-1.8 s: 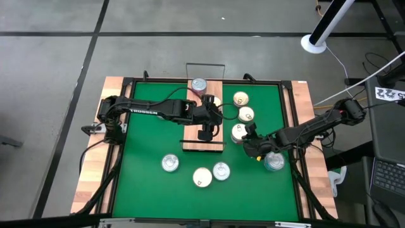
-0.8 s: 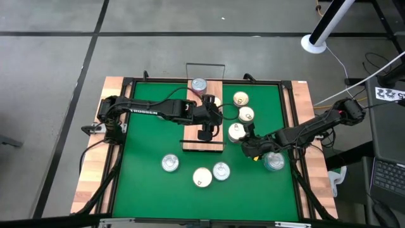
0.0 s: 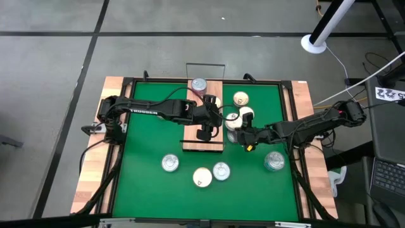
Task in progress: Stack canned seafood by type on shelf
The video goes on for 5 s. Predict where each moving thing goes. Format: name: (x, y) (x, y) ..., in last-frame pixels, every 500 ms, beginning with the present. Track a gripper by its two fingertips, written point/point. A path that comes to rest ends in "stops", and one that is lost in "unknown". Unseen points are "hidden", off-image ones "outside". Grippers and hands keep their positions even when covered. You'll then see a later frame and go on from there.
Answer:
gold-lidded flat can: (234, 122) (231, 118) (229, 113) (226, 108) (227, 107) (231, 109) (232, 110) hidden hidden hidden hidden
robot's left gripper: (219, 112)/(217, 122) (218, 111)/(216, 121) (218, 109)/(216, 119) (218, 109)/(216, 119) (218, 109)/(216, 119) (218, 107)/(216, 117) (214, 107)/(211, 117) stops
robot's right gripper: (236, 128)/(236, 128) (233, 122)/(233, 122) (231, 119)/(231, 119) (228, 113)/(228, 113) (226, 108)/(226, 108) (223, 103)/(223, 103) (229, 92)/(231, 89) (230, 102)/(240, 96) (229, 107)/(239, 100) (229, 108)/(240, 103) (229, 112)/(239, 107)

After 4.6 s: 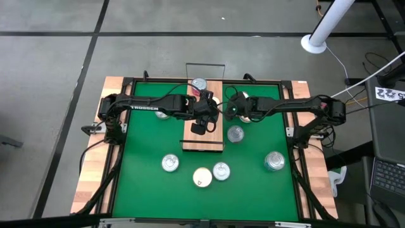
gold-lidded flat can: hidden hidden hidden hidden (221, 98) (216, 99) (212, 101) stops
robot's left gripper: (213, 107)/(210, 116) (213, 107)/(210, 116) (213, 107)/(210, 116) (213, 106)/(210, 116) (201, 98)/(200, 108) (188, 90)/(189, 100) stops
robot's right gripper: (229, 109)/(239, 104) (229, 112)/(239, 107) (231, 111)/(236, 108) (231, 111)/(235, 106) (228, 102)/(231, 96) (221, 100)/(222, 93) (216, 103)/(215, 96) (217, 103)/(216, 96) (217, 106)/(215, 96) (218, 108)/(215, 98) (221, 105)/(217, 95)

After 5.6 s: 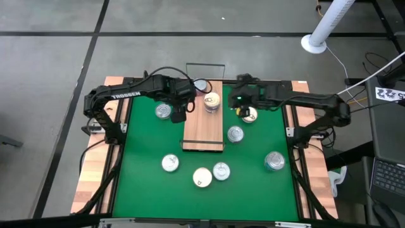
robot's left gripper: (182, 99)/(183, 108) (170, 107)/(171, 115) (169, 110)/(172, 118) (165, 113)/(168, 120) (166, 115)/(167, 116) (172, 114)/(172, 114) (180, 106)/(180, 106) (189, 105)/(189, 105) (194, 113)/(194, 113) (199, 114)/(199, 117) (201, 110)/(201, 116)
robot's right gripper: (236, 99)/(236, 87) (250, 103)/(253, 92) (247, 112)/(250, 101) (243, 115)/(245, 104) (242, 115)/(244, 104) (242, 115)/(244, 104) (242, 115)/(244, 104) (242, 115)/(244, 104) (242, 115)/(244, 104) (242, 115)/(245, 104) (251, 120)/(252, 109)

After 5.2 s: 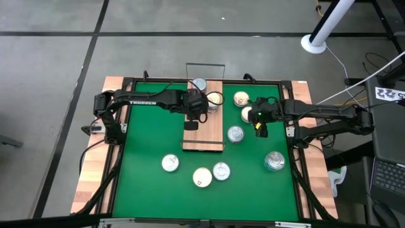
gold-lidded flat can: (249, 115) hidden hidden hidden hidden hidden hidden hidden (233, 97) (226, 93) (218, 96)
robot's right gripper: (252, 124)/(252, 114) (250, 126)/(250, 116) (251, 127)/(250, 117) (250, 122)/(250, 119) (250, 120)/(250, 120) (246, 118)/(246, 118) (242, 115)/(242, 115) (239, 111)/(239, 111) (237, 103)/(237, 103) (230, 98)/(230, 98) (223, 97)/(223, 97)

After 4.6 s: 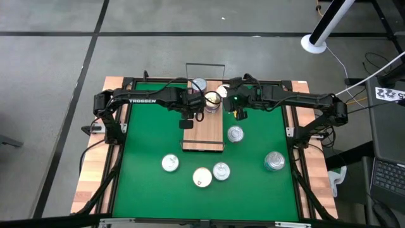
gold-lidded flat can: (224, 92) (216, 96) (215, 96) stops
robot's left gripper: (192, 108)/(192, 113) (192, 108)/(192, 113) (192, 108)/(192, 113) (188, 110)/(187, 116) (176, 127)/(177, 133) (176, 160)/(178, 166) (178, 172)/(179, 178) (175, 168)/(177, 177) (169, 165)/(171, 172) (170, 167)/(170, 169) (171, 166)/(171, 166)
robot's right gripper: (229, 97)/(229, 97) (221, 98)/(221, 98) (219, 97)/(219, 97) (225, 92)/(225, 92) (236, 90)/(236, 90) (242, 94)/(242, 94) (244, 96)/(244, 96) stops

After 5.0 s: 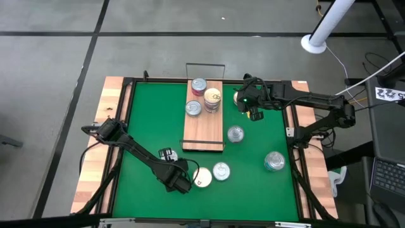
silver pull-tab can: (170, 158) (167, 155) (165, 147) (164, 133) (171, 122) (180, 120) (187, 119) (185, 118) (183, 116) (186, 118) (189, 120)
robot's left gripper: (171, 166)/(171, 166) (168, 163)/(168, 163) (166, 155)/(166, 155) (165, 140)/(165, 140) (170, 130)/(170, 130) (180, 126)/(180, 126) (185, 126)/(185, 126) (182, 126)/(182, 126) (180, 123)/(180, 123) (181, 123)/(181, 123) (187, 126)/(187, 126)

